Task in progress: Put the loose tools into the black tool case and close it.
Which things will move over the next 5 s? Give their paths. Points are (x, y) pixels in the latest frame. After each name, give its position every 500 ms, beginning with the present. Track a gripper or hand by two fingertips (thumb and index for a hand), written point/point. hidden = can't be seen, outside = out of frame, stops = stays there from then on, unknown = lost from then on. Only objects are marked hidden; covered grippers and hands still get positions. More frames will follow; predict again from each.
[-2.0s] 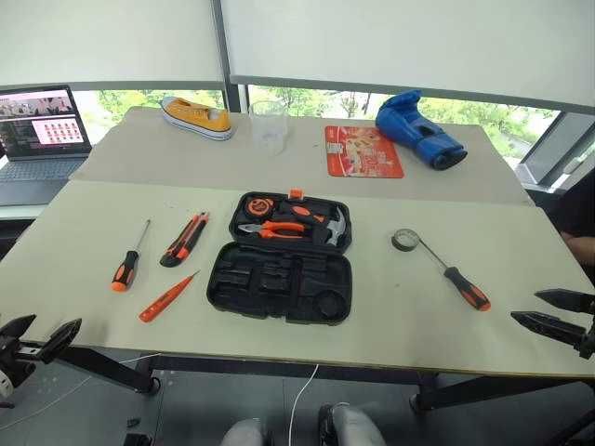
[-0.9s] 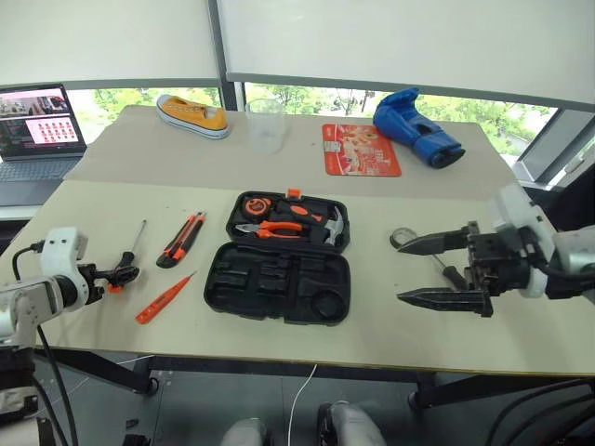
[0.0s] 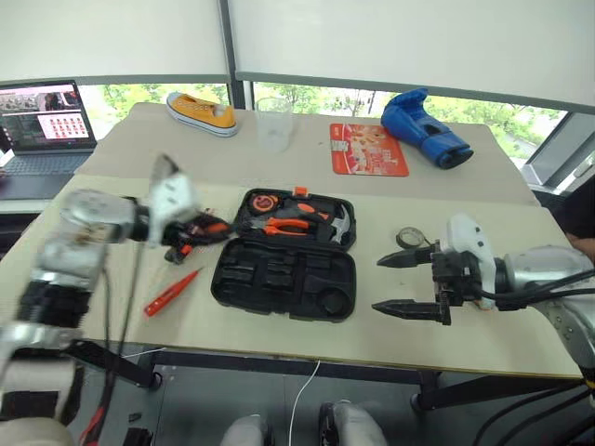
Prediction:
small black and orange screwdriver: (227, 228) (277, 253) (271, 250) stops
large black and orange screwdriver: (459, 281) (459, 281) (459, 281) (459, 281) (459, 281) (459, 281) (465, 279) (457, 269) (432, 250) (325, 259) (303, 261)
roll of black tape: (412, 238) (412, 238) (412, 238) (412, 238) (412, 238) (412, 238) (410, 237) (399, 235) (379, 239) hidden hidden
left gripper: (226, 224)/(229, 234) (261, 246)/(258, 255) (260, 243)/(256, 254) (271, 243)/(267, 255) (280, 246)/(277, 251) (280, 246)/(277, 252) (285, 208)/(288, 244) (279, 234)/(281, 280) (259, 246)/(260, 290) (229, 246)/(233, 288) (225, 240)/(230, 281)
right gripper: (377, 264)/(372, 306) (377, 265)/(367, 306) (381, 265)/(369, 306) (380, 261)/(367, 302) (378, 264)/(365, 305) (379, 269)/(365, 309) (480, 276)/(449, 298) (477, 275)/(451, 287) (447, 255)/(434, 264) (342, 253)/(337, 269) (321, 253)/(318, 271)
human hand on the left: (3, 181)/(6, 172) (6, 179)/(14, 167) (9, 176)/(20, 164) outside outside (20, 190)/(26, 181) (19, 193)/(28, 185) (17, 199)/(25, 191) outside outside outside

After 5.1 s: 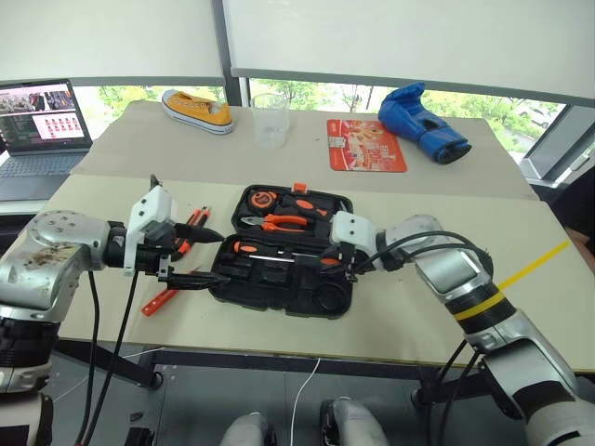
orange voltage tester pen: (167, 294) (167, 294) (167, 294) (167, 294) (167, 294) (167, 294) (169, 284) (174, 259) (262, 260) (263, 266) (260, 267)
left gripper: (225, 239)/(231, 280) (230, 239)/(236, 278) (229, 238)/(235, 277) (222, 242)/(230, 280) (191, 260)/(207, 294) (159, 278)/(183, 307) (162, 281)/(180, 302) (173, 259)/(176, 266) (249, 254)/(247, 265) (256, 263)/(252, 272) (259, 242)/(256, 257)
right gripper: (321, 254)/(318, 271) (310, 247)/(309, 276) (294, 253)/(292, 264) (296, 261)/(296, 270) (305, 259)/(305, 283) (314, 256)/(313, 295) (326, 257)/(323, 302) (345, 257)/(337, 303) (355, 262)/(342, 304) (357, 264)/(342, 308) (353, 266)/(338, 308)

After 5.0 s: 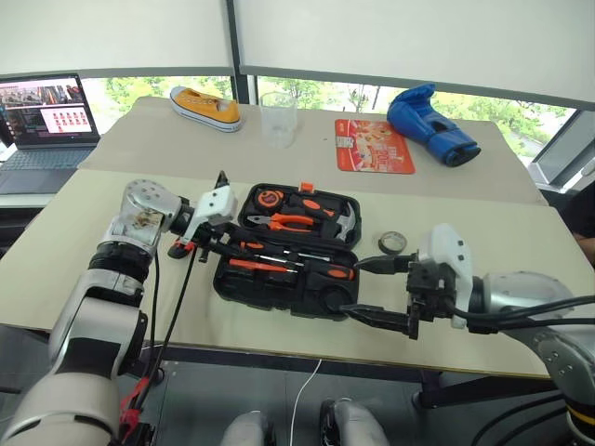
orange and black utility knife: (189, 236) (189, 236) (189, 236) (189, 236) (189, 236) (189, 236) (186, 235) (214, 230) (253, 252) (269, 291) (271, 289)
left gripper: (259, 242)/(256, 257) (262, 250)/(260, 257) (262, 261)/(260, 268) (260, 260)/(258, 267) (200, 271)/(212, 282) (128, 257)/(162, 273) (163, 236)/(182, 245) (202, 230)/(205, 244) (235, 244)/(232, 266) (253, 274)/(244, 300) (258, 272)/(248, 297)
right gripper: (353, 266)/(338, 308) (351, 267)/(336, 309) (349, 267)/(334, 307) (346, 262)/(332, 301) (327, 250)/(318, 291) (310, 240)/(304, 282) (317, 243)/(308, 286) (334, 254)/(324, 298) (351, 264)/(337, 308) (358, 265)/(340, 308) (358, 264)/(340, 307)

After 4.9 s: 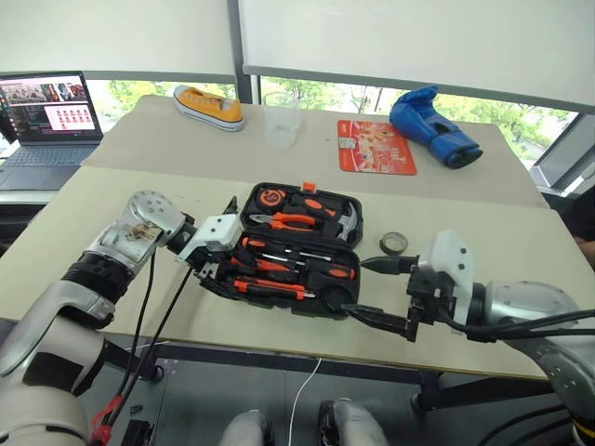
large black and orange screwdriver: (311, 267) (311, 267) (311, 267) (311, 267) (311, 267) (311, 267) (311, 267) (311, 267) (311, 267) (314, 267) (325, 270)
orange voltage tester pen: (259, 264) (259, 264) (259, 264) (259, 264) (259, 264) (259, 264) (259, 264) (259, 264) (259, 264) (261, 265) (270, 273)
orange and black utility knife: (271, 289) (271, 289) (271, 289) (271, 289) (271, 289) (271, 289) (271, 289) (271, 289) (271, 289) (273, 290) (282, 297)
roll of black tape: (390, 242) (390, 242) (390, 242) (390, 242) (390, 242) (382, 248) (348, 273) (336, 290) (336, 294) (338, 297) (351, 301)
left gripper: (257, 269)/(244, 299) (264, 282)/(260, 287) (262, 285)/(258, 290) (284, 221)/(283, 253) (285, 240)/(286, 279) (281, 244)/(280, 286) (277, 252)/(273, 300) (266, 255)/(260, 297) (225, 250)/(224, 269) (207, 252)/(208, 256) (234, 269)/(234, 274)
right gripper: (359, 264)/(340, 307) (356, 266)/(338, 308) (358, 269)/(339, 309) (399, 237)/(377, 266) (384, 239)/(369, 263) (375, 247)/(368, 258) (343, 277)/(336, 287) (335, 286)/(328, 296) (359, 264)/(356, 269) (371, 262)/(371, 265) (368, 282)/(368, 287)

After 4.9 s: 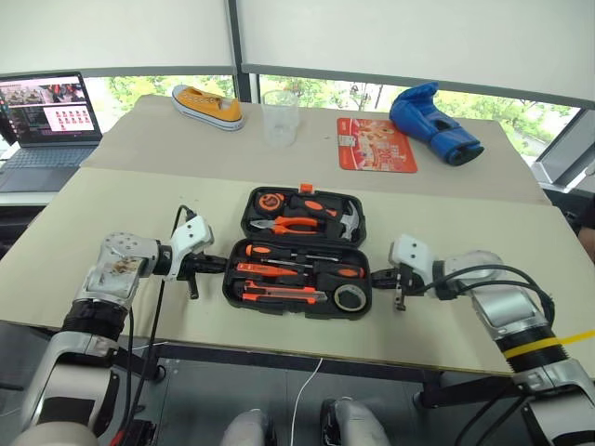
small black and orange screwdriver: (283, 254) (284, 266) (283, 266) (282, 266) (282, 265) (285, 258) (288, 251) (287, 245) hidden hidden hidden
large black and orange screwdriver: (324, 268) (327, 280) (326, 279) (325, 279) (325, 277) (326, 271) (327, 264) (325, 261) hidden hidden hidden
orange voltage tester pen: (270, 270) (271, 285) (270, 286) (269, 286) (269, 284) (272, 275) (275, 266) (274, 261) hidden hidden hidden
orange and black utility knife: (281, 294) (285, 309) (284, 310) (283, 310) (283, 308) (285, 298) (286, 288) (284, 283) hidden hidden hidden
roll of black tape: (350, 298) (357, 311) (356, 311) (354, 311) (353, 310) (353, 301) (353, 292) (349, 288) hidden hidden hidden
black tool case: (299, 255) (303, 266) (302, 266) (300, 266) (300, 264) (303, 256) (306, 248) (306, 254) (312, 264) (314, 269) (319, 266)
left gripper: (234, 263)/(234, 269) (232, 291)/(232, 296) (240, 264)/(240, 270) (248, 237)/(248, 244) (251, 220)/(251, 226) (246, 216)/(248, 222) (241, 213)/(244, 219) (239, 218)/(243, 223) (257, 214)/(260, 218) (271, 223)/(273, 227) (289, 246)/(288, 250)
right gripper: (365, 277)/(365, 282) (378, 300)/(378, 306) (369, 270)/(369, 275) (360, 239)/(360, 245) (356, 220)/(356, 226) (368, 221)/(366, 227) (379, 222)/(375, 227) (378, 245)/(374, 250) (365, 292)/(363, 297) (358, 314)/(357, 318) (358, 307)/(357, 312)

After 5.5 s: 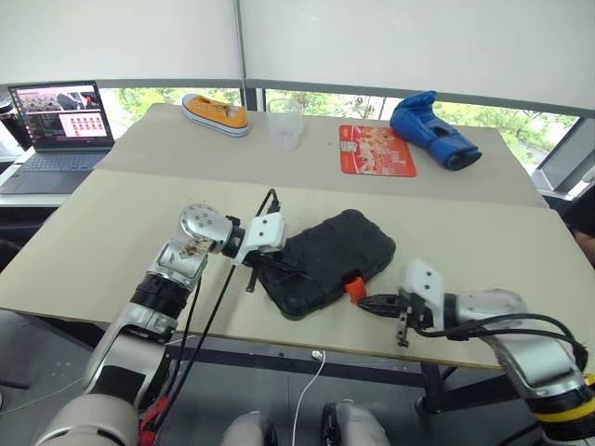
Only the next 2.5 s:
black tool case: (324, 264) (321, 261) (316, 258) (314, 258) (311, 258) (317, 258)
left gripper: (306, 269)/(303, 274) (306, 266)/(304, 272) (306, 263)/(303, 268) (282, 258)/(281, 270) (244, 253)/(246, 274) (201, 241)/(208, 275)
right gripper: (358, 300)/(357, 305) (355, 292)/(353, 296) (352, 281)/(350, 285) (369, 275)/(365, 286) (399, 272)/(393, 296) (432, 263)/(428, 304)

